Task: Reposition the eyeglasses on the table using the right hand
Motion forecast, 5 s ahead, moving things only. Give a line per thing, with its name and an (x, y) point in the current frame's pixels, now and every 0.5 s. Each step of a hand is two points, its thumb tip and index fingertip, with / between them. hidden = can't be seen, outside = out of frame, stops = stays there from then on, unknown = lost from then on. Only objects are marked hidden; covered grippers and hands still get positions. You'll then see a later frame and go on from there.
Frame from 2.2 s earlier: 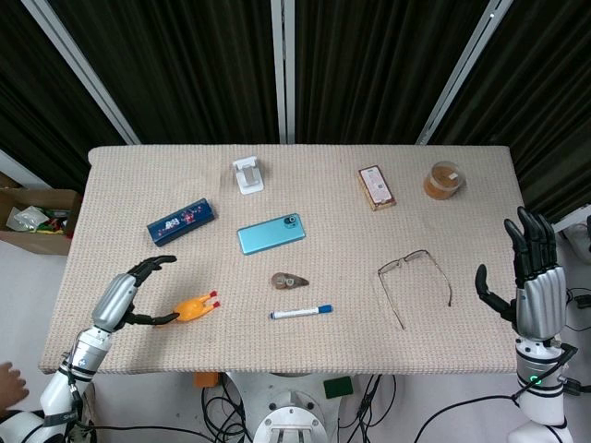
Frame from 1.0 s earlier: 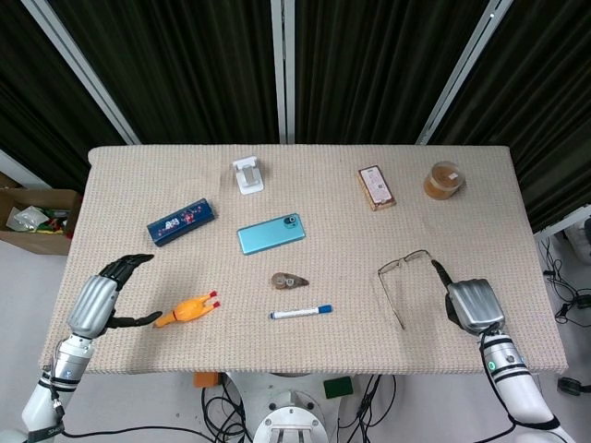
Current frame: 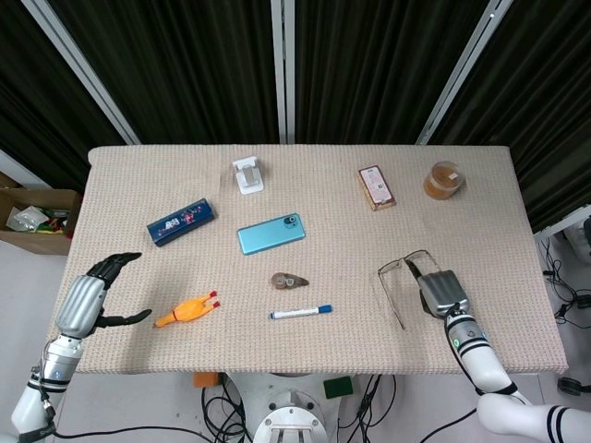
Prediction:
wire-rimmed eyeglasses: (412, 274) (409, 268) (393, 245) (399, 251) (400, 252) (399, 252) (399, 252) (392, 255) stops
right robot hand: (423, 289)/(405, 259) (416, 286)/(399, 257) (414, 281)/(399, 253) (428, 291)/(411, 260) (466, 287)/(452, 253) (493, 268)/(482, 235) (457, 250)/(444, 218) (431, 260)/(416, 229) (419, 266)/(403, 236) (409, 271)/(393, 242) (405, 271)/(389, 243)

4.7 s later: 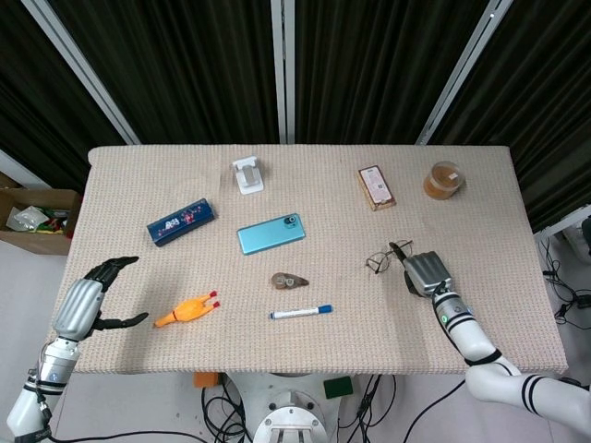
right robot hand: (406, 271)/(391, 243) (404, 271)/(388, 244) (403, 265)/(385, 231) (381, 298)/(357, 267) (375, 285)/(355, 254) (387, 276)/(370, 245) (394, 272)/(380, 242) (397, 274)/(382, 243) (409, 284)/(394, 253) stops

